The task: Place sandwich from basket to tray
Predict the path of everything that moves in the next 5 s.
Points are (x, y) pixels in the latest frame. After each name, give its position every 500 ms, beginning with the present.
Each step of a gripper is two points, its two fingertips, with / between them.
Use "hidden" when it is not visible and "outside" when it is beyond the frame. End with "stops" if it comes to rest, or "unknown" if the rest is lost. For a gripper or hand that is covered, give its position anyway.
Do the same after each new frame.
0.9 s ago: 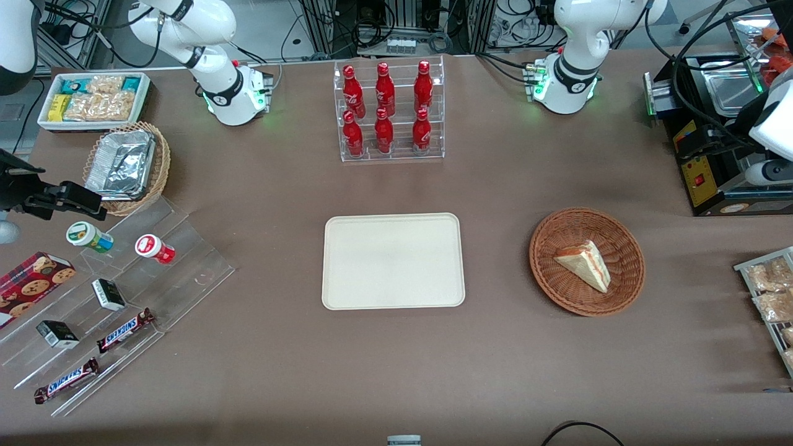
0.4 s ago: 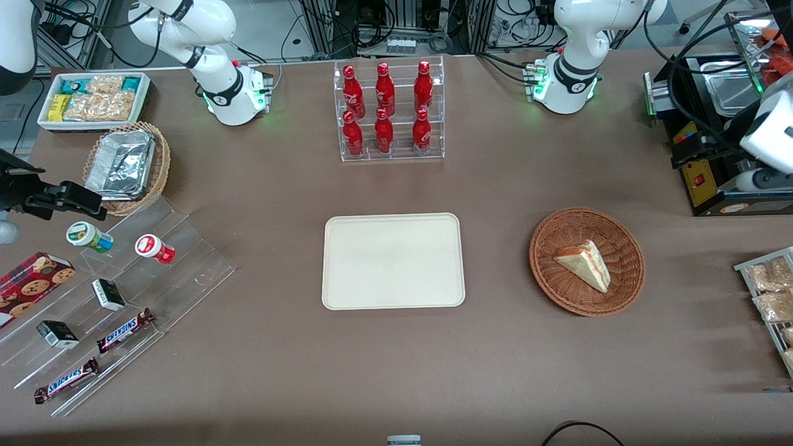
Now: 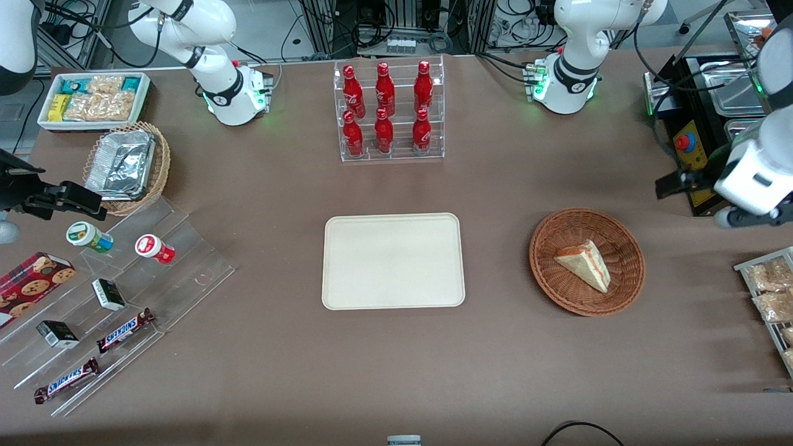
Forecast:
triangular sandwich: (586, 265) (586, 265) (586, 265) (586, 265) (586, 265) (586, 265) (589, 264) (580, 236) (506, 236) (437, 247) (401, 252)
gripper: (659, 194)/(708, 188) (617, 236)/(651, 216) (601, 251)/(624, 228) (590, 256)/(610, 233) (579, 266)/(598, 244) (579, 264)/(592, 247) (584, 260)/(588, 254) (584, 224)/(589, 221) (497, 212)/(503, 210) (428, 225)/(434, 224) (395, 235)/(401, 235)

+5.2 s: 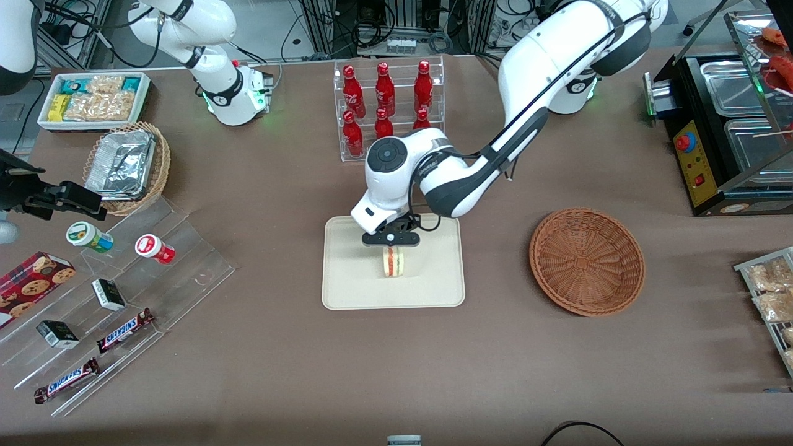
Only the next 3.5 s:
gripper: (391, 235)/(397, 235) (388, 244)/(393, 244) (380, 247)/(399, 246) (380, 242)/(415, 239) (444, 217)/(485, 202) (528, 199)/(575, 183) (608, 182)/(660, 172) (675, 154)/(728, 151)

